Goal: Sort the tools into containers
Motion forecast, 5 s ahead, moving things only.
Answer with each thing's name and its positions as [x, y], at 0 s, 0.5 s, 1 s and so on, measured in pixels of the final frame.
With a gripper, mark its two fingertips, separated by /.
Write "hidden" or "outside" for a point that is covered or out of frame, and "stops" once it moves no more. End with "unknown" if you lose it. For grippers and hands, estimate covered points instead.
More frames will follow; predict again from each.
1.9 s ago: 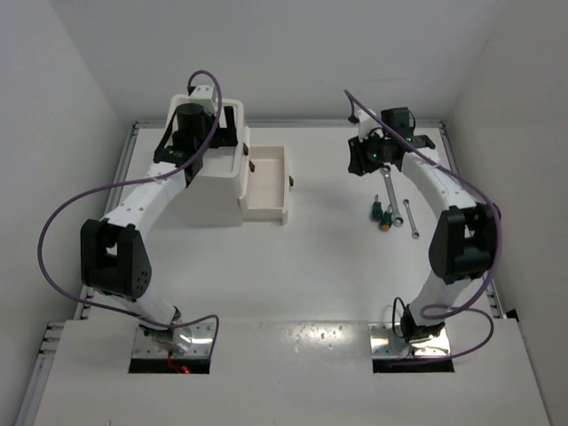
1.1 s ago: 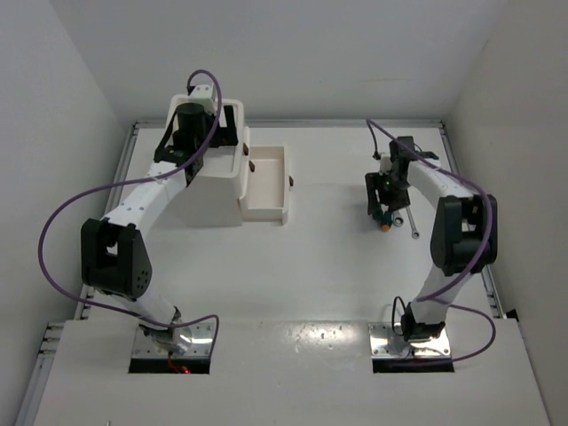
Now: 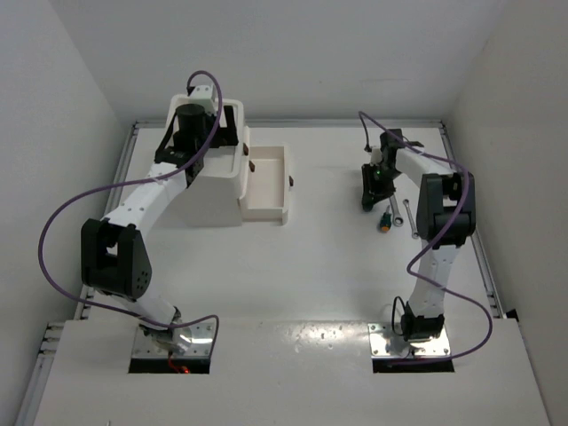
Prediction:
green stubby screwdriver: [367, 201] [325, 167] [276, 167] [258, 186] [258, 187] [258, 187] [258, 187] [258, 187] [258, 187] [258, 187] [248, 187]
green screwdriver with orange cap: [386, 220] [386, 220] [386, 220] [386, 220] [386, 220] [386, 220] [385, 219] [366, 198] [293, 148] [270, 168] [254, 203]
right gripper: [363, 203]/[373, 202] [321, 164]/[330, 170] [280, 162]/[290, 166] [309, 181]/[327, 178] [368, 230]/[389, 228] [381, 233]/[401, 234] [376, 223]/[393, 225] [359, 205]/[371, 206] [287, 151]/[298, 154] [265, 172]/[274, 175] [273, 175]/[290, 173]

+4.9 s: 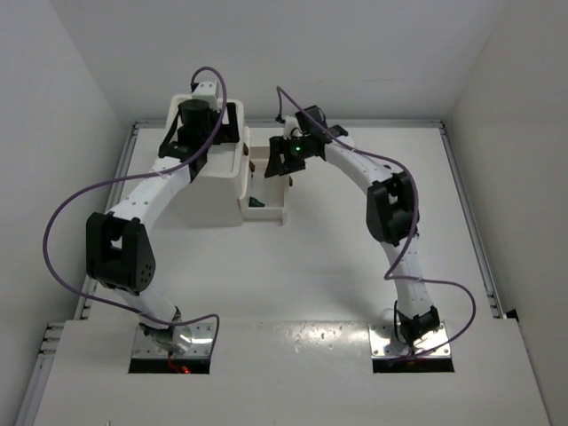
white bottom drawer: [265, 184] [265, 184] [265, 184] [265, 184] [257, 183] [241, 184] [234, 185] stops
left gripper: [182, 104]/[231, 102] [175, 115]/[225, 111] stops
right gripper: [264, 177]/[281, 175] [316, 167]/[333, 165] [315, 186]/[331, 185] [292, 193]/[306, 191] [279, 190]/[293, 189] [261, 191]/[275, 192] [253, 191]/[266, 193] [254, 190]/[269, 191] [259, 183]/[277, 182] [251, 177]/[269, 175] [254, 171]/[271, 169]

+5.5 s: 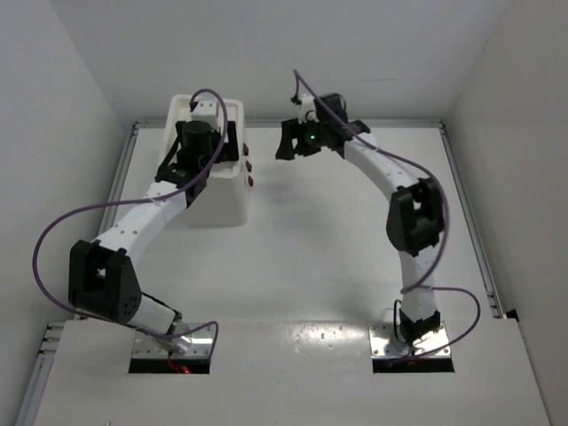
large silver wrench: hidden [391, 195] [391, 195] [391, 195] [391, 195] [388, 194] [360, 161] [308, 111] [247, 107] [223, 127] [198, 136]
left gripper: [180, 122]/[232, 121] [160, 84]/[219, 80] [125, 69]/[188, 58] [101, 74]/[163, 58] [98, 79]/[158, 63] [97, 83]/[157, 67] [112, 106]/[168, 92] [111, 116]/[166, 101] [89, 125]/[144, 106] [72, 137]/[128, 114] [70, 138]/[126, 116]
right gripper: [276, 159]/[291, 159] [350, 182]/[366, 181] [383, 187]/[399, 186] [384, 190]/[399, 189] [386, 200]/[397, 198] [387, 202]/[391, 202] [359, 166]/[363, 168] [308, 116]/[312, 120] [248, 112]/[251, 115] [223, 130]/[226, 134] [199, 140]/[202, 144]

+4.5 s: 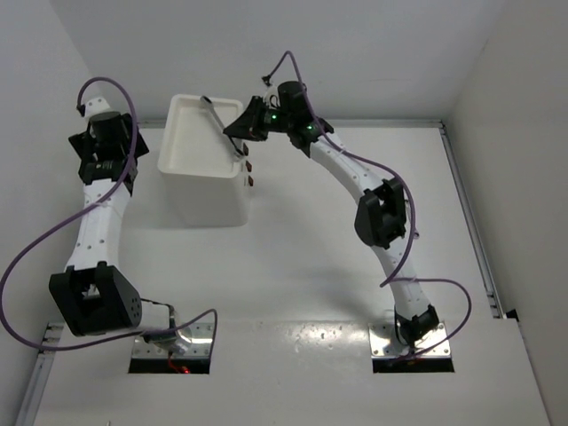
large silver wrench: [223, 127] [198, 136] [200, 132] [198, 137] stops
small silver wrench: [411, 218] [411, 218] [411, 218] [411, 218] [411, 218] [411, 218] [411, 218] [411, 218] [411, 218] [411, 218] [377, 193]
left gripper: [72, 137]/[128, 114] [70, 138]/[126, 116] [70, 139]/[126, 116] [71, 139]/[127, 117] [74, 136]/[129, 116] [81, 127]/[136, 111] [83, 126]/[137, 110] [87, 127]/[141, 112] [85, 124]/[140, 109] [86, 123]/[139, 108] [92, 131]/[144, 116]
right gripper: [223, 130]/[226, 134] [198, 140]/[202, 144] [200, 136]/[203, 140] [204, 131]/[216, 137] [250, 137]/[269, 143] [374, 171]/[395, 167] [408, 222]/[426, 216] [405, 219]/[421, 216] [402, 221]/[417, 218] [408, 222]/[414, 221] [375, 197]/[379, 199]

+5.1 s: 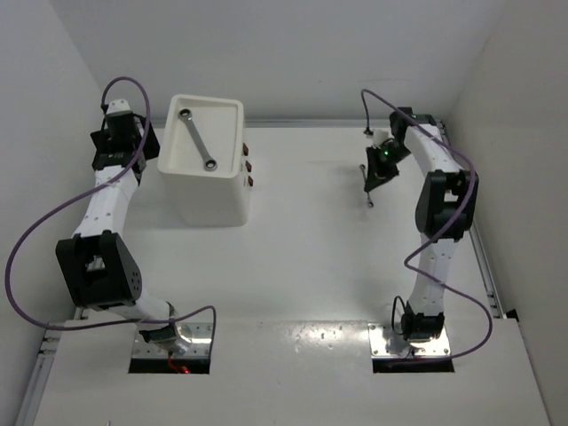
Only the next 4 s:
small silver wrench: [367, 185] [287, 113] [231, 121] [221, 133] [216, 137] [216, 135] [225, 132] stops
left gripper: [93, 133]/[146, 119] [91, 132]/[145, 118] [88, 135]/[143, 118] [88, 138]/[142, 121] [88, 138]/[142, 121] [88, 139]/[142, 122] [89, 137]/[143, 121] [92, 120]/[148, 107] [115, 78]/[174, 73]
right gripper: [365, 190]/[368, 192] [284, 117]/[287, 121] [229, 125]/[231, 129] [217, 135]/[220, 138] [210, 136]/[216, 140] [215, 131]/[221, 135] [222, 117]/[237, 123] [267, 103]/[285, 114] [382, 118]/[396, 124]

